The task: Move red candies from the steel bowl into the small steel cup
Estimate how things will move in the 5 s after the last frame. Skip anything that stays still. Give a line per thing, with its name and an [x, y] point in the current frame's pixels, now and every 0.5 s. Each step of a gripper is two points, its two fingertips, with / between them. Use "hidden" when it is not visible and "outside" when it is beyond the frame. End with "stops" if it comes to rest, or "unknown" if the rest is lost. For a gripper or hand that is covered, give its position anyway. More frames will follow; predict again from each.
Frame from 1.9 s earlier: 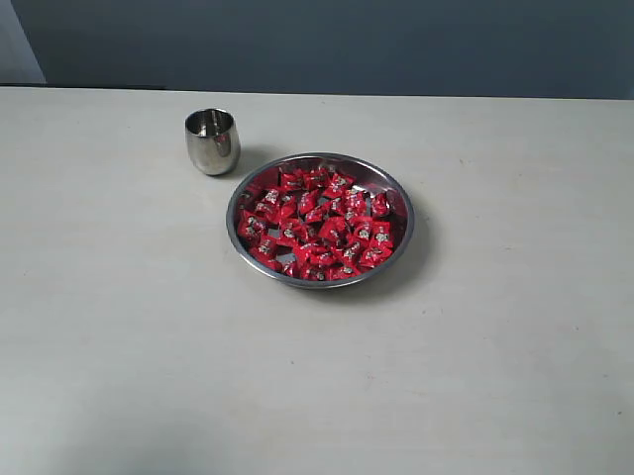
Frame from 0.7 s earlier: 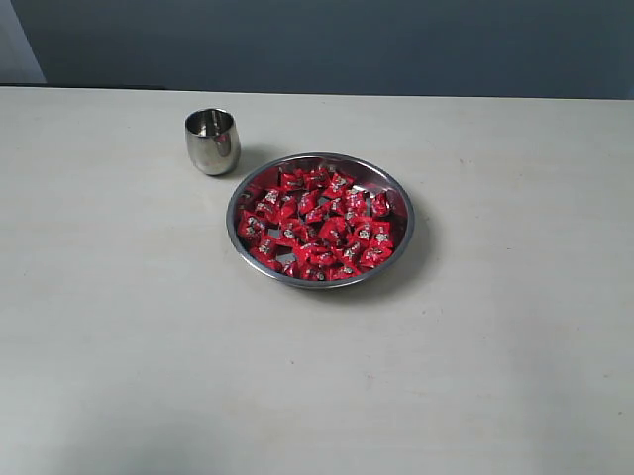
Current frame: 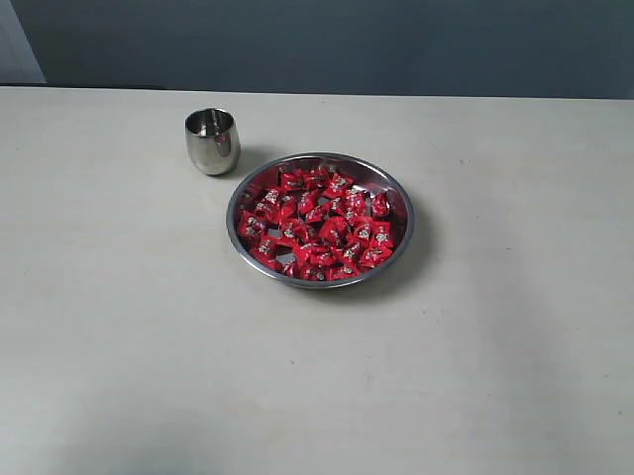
red wrapped candy: [308, 202] [308, 202] [308, 202] [308, 202] [308, 202] [308, 202] [307, 203] [306, 203] [287, 157] [252, 99] [182, 87]
robot's right gripper: outside [398, 96]/[398, 96] outside [479, 91]/[479, 91] [274, 192]/[287, 188] [285, 174]/[307, 162] [285, 201]/[307, 190] [293, 206]/[302, 201] [289, 167]/[290, 167] [247, 88]/[248, 88] [184, 72]/[185, 72]

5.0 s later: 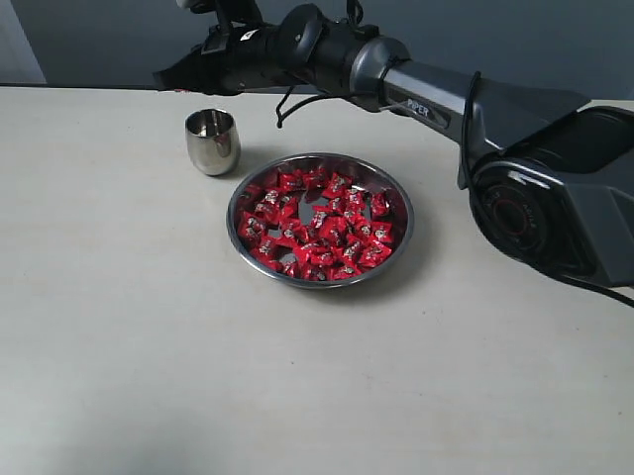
red wrapped candy: [182, 87] [193, 101] hidden hidden hidden hidden hidden hidden hidden hidden hidden
red wrapped candy: [320, 215] [320, 215] [320, 215] [320, 215] [320, 215] [320, 215] [320, 215] [318, 217] [311, 223] [304, 205] [290, 184]
robot's right gripper: [184, 72]/[185, 72] [192, 88]/[192, 88] [198, 102]/[198, 102] [186, 98]/[206, 92] [231, 131]/[248, 118] [287, 173]/[302, 160] [306, 223]/[331, 199] [300, 230]/[326, 208] [308, 235]/[323, 223] [313, 209]/[314, 208] [290, 175]/[291, 175]

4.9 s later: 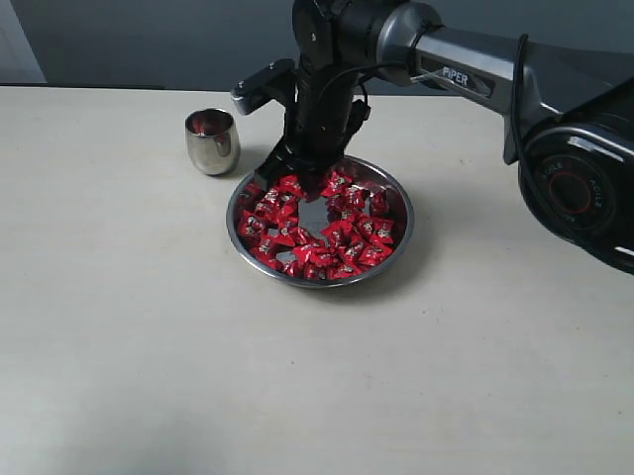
robot's right gripper: [301, 191]/[302, 190] [225, 99]/[227, 99] [214, 92]/[216, 92] [214, 100]/[219, 100] [202, 98]/[224, 99] [263, 187]/[285, 177] [272, 235]/[296, 223] [283, 232]/[287, 230] [284, 209]/[284, 208] [279, 236]/[305, 218] [290, 240]/[300, 232]

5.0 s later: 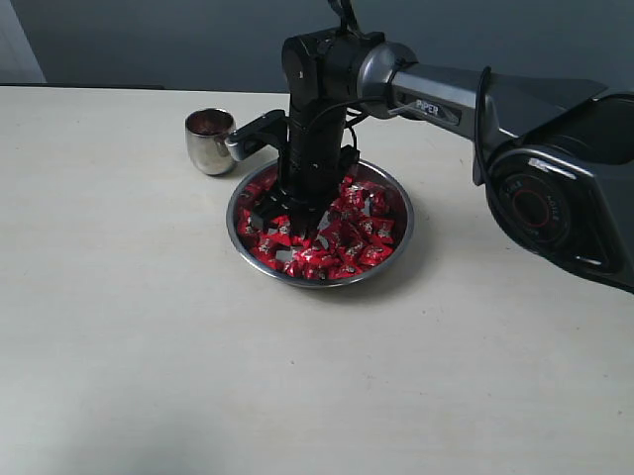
red wrapped candy: [302, 237] [269, 183] [187, 78] hidden hidden hidden hidden hidden hidden hidden hidden
robot's right gripper: [290, 240]/[300, 232] [264, 183]/[265, 182] [184, 69]/[185, 69] [189, 100]/[190, 100] [197, 96]/[198, 96] [189, 94]/[207, 96] [182, 117]/[203, 119] [267, 224]/[285, 215] [263, 238]/[282, 226] [262, 244]/[288, 227] [270, 244]/[282, 236]

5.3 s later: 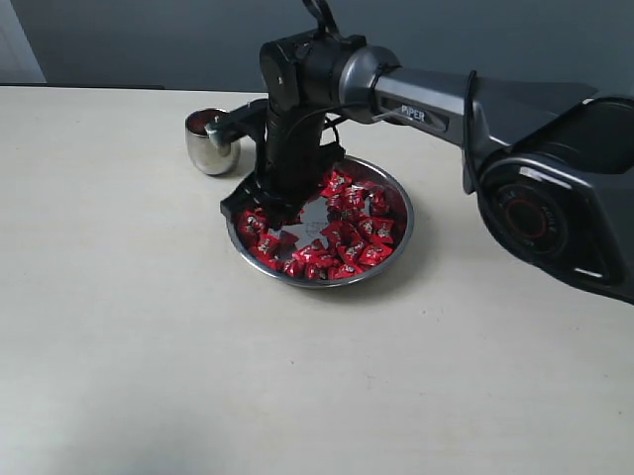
red wrapped candy: [274, 220] [201, 112] hidden hidden hidden [203, 126] stops
robot's right gripper: [266, 231]/[279, 224] [190, 107]/[207, 106] [194, 105]/[209, 108] [195, 105]/[210, 108] [188, 103]/[213, 109] [173, 97]/[201, 96] [267, 179]/[290, 165] [273, 207]/[295, 194] [267, 211]/[289, 199] [277, 222]/[291, 213] [206, 122]/[224, 117]

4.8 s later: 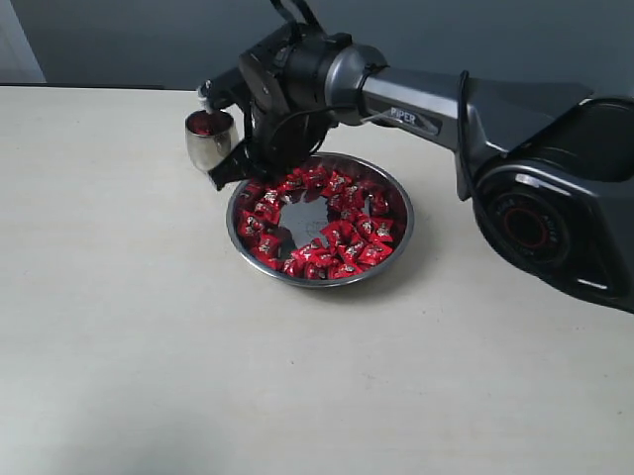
robot's right gripper: [261, 185]/[276, 177] [179, 95]/[197, 96] [194, 102]/[211, 103] [189, 97]/[212, 99] [210, 131]/[234, 126] [254, 191]/[275, 180] [286, 233]/[315, 213] [296, 237]/[323, 217] [286, 218]/[314, 199] [292, 246]/[322, 227] [287, 258]/[318, 239]

